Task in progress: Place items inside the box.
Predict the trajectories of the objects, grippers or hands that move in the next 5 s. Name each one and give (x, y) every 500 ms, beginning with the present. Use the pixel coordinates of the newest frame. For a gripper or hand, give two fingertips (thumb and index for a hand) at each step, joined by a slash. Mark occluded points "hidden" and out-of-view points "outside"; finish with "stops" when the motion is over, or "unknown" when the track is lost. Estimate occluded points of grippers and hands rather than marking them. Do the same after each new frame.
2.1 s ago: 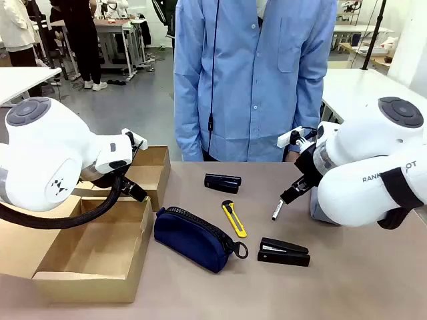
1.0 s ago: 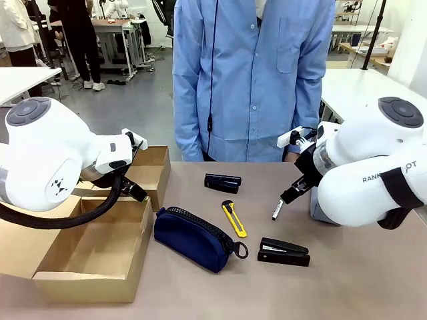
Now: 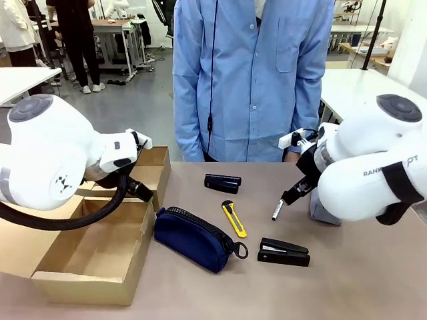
gray zippered pencil case: (326, 195) (326, 195) (326, 195) (326, 195) (326, 195) (326, 195) (299, 173) (265, 146) (200, 130) (133, 150) (125, 168)
hand on the left: outside outside outside outside outside outside outside (233, 120)/(228, 135) (192, 117)/(188, 128) (134, 136)/(120, 135) (130, 158)/(112, 158)
hand on the right: (284, 168)/(287, 179) (284, 168)/(287, 179) (284, 168)/(287, 179) (284, 168)/(287, 179) (282, 163)/(285, 174) (280, 140)/(278, 149) (282, 147)/(285, 155) (254, 133)/(246, 139) (238, 114)/(242, 126) (268, 146)/(270, 154) (281, 167)/(285, 177)
robot's left gripper: (151, 199)/(128, 185) (130, 136)/(101, 127) (28, 131)/(18, 150) outside outside outside stops
robot's right gripper: (308, 187)/(286, 202) (339, 152)/(312, 156) outside outside outside outside outside outside outside outside (361, 154)/(343, 145)

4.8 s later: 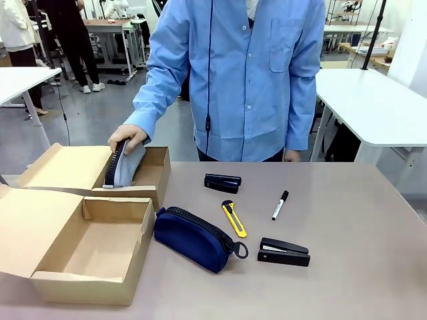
gray zippered pencil case: (125, 165) (126, 173) (126, 172) (126, 172) (126, 172) (126, 172) (126, 172) (126, 172) (126, 172) (126, 172) hidden
navy zippered pencil case: (195, 239) (195, 239) (195, 239) (195, 239) (195, 239) (195, 239) (194, 239) (193, 241) (191, 243) (200, 242) (169, 238)
black stapler: (284, 253) (284, 253) (284, 253) (284, 253) (284, 253) (284, 253) hidden hidden (158, 135) (151, 166) hidden
hand on the left: (126, 153)/(112, 151) (136, 167)/(111, 169) (192, 157)/(187, 161) outside outside outside outside outside (161, 141)/(145, 141) (157, 169)/(142, 171) outside
hand on the right: (284, 167)/(287, 177) (278, 168)/(282, 179) outside outside outside (280, 200)/(292, 210) outside outside outside (282, 168)/(286, 179) outside
robot's right gripper: outside/(422, 134) (274, 197)/(253, 202) (246, 222)/(222, 232) (230, 229)/(206, 248) (209, 215)/(185, 235) (205, 222)/(182, 242) (195, 234)/(189, 239) (195, 235)/(190, 239) (193, 237)/(191, 239) (200, 234)/(198, 236) (181, 233)/(177, 234)

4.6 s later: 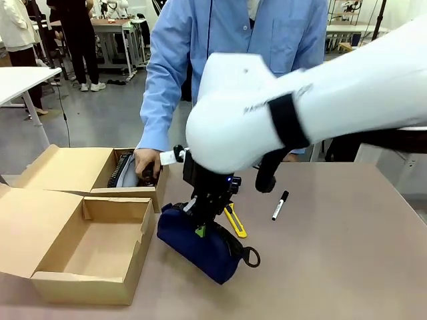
navy zippered pencil case: (202, 242) (161, 236) (120, 231) (100, 230) (96, 232) (91, 233) (91, 241) (96, 246) (97, 244) (106, 245) (108, 245)
hand on the left: (155, 177)/(141, 179) outside outside outside outside outside outside outside outside outside (228, 109)/(223, 123)
hand on the right: (282, 168)/(286, 179) outside outside outside outside outside outside outside (272, 185)/(284, 193) (276, 195)/(282, 204) outside
robot's right gripper: (203, 234)/(200, 235) (175, 233)/(171, 233) (170, 235)/(165, 235) (91, 208)/(87, 205) (94, 216)/(90, 214) (102, 218)/(98, 217) (100, 226)/(96, 225) (103, 239)/(100, 237) (108, 236)/(101, 233) (111, 240)/(93, 232) (115, 240)/(80, 223)

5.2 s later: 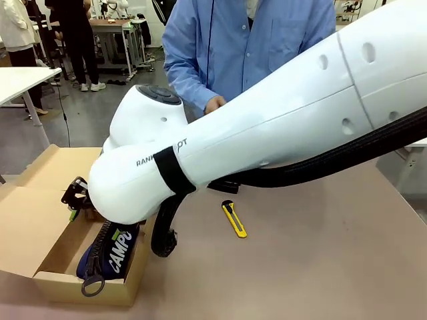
hand on the left: (228, 109)/(223, 123) outside outside (154, 159)/(141, 169) outside outside outside outside outside outside outside
hand on the right: outside outside outside outside outside outside (270, 169)/(273, 179) (270, 169)/(274, 179) (272, 170)/(275, 180) (277, 171)/(280, 181) (284, 171)/(287, 181)
robot's right gripper: (113, 237)/(75, 218) (105, 234)/(57, 203) (117, 239)/(70, 201) (167, 207)/(134, 163) (226, 194)/(206, 144) (226, 194)/(206, 144) (226, 194)/(206, 144) (272, 191)/(260, 139) (354, 177)/(351, 134) (400, 192)/(402, 148) (399, 192)/(403, 147)

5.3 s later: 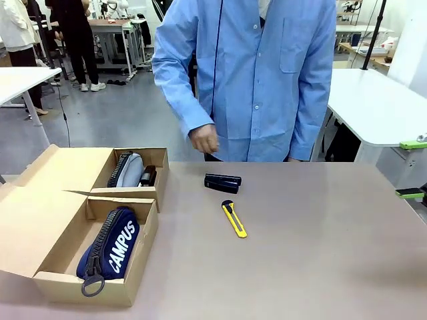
yellow utility knife: (234, 219) (234, 219) (220, 195) (176, 166) (141, 177) (141, 177) (141, 177) (141, 177) (141, 177) (141, 177) hidden
cardboard box with hinged lid: (95, 175) (95, 175) (95, 175) (95, 175) (95, 175) (95, 175) (95, 175) (95, 175) (95, 175) (124, 161) (130, 171)
hand on the left: (218, 145)/(215, 152) (233, 201)/(236, 212) (223, 197)/(224, 208) (179, 159)/(171, 169) (167, 154)/(160, 163) (202, 142)/(202, 149) outside outside (96, 129)/(94, 143) (109, 97)/(115, 120) (161, 140)/(149, 139)
hand on the right: (288, 172)/(291, 182) (288, 170)/(291, 180) (285, 170)/(288, 180) (281, 172)/(285, 182) (275, 172)/(278, 182) (270, 171)/(273, 181) outside outside (147, 164)/(143, 175) (153, 173)/(148, 186) (146, 161)/(154, 178)
robot's right gripper: (399, 192)/(403, 147) (309, 193)/(297, 163) (408, 186)/(414, 155) outside (404, 176)/(404, 149) (280, 187)/(264, 175) (271, 188)/(254, 175) (256, 168)/(242, 166) (255, 171)/(251, 168) (255, 171)/(251, 168) (261, 172)/(265, 166)

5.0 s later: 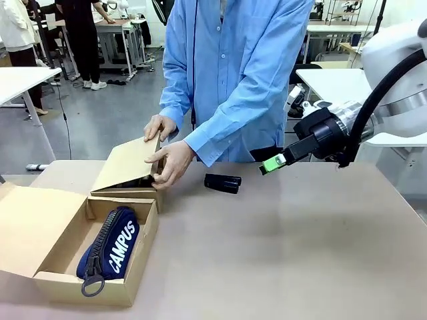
hand on the left: (161, 140)/(149, 139) (165, 148)/(155, 148) (166, 149)/(155, 149) (166, 149)/(156, 151) outside outside outside outside outside outside outside
hand on the right: (146, 161)/(154, 178) (154, 176)/(155, 184) (153, 175)/(154, 182) (168, 175)/(167, 182) (222, 171)/(222, 179) (275, 167)/(278, 177) (278, 170)/(282, 180) outside outside outside outside
robot's right gripper: (261, 172)/(265, 166) (317, 184)/(322, 177) (394, 180)/(414, 170) (359, 178)/(365, 169) (353, 179)/(357, 169) (326, 171)/(321, 166) (244, 159)/(232, 172) (234, 170)/(226, 185) (226, 178)/(224, 192) stops

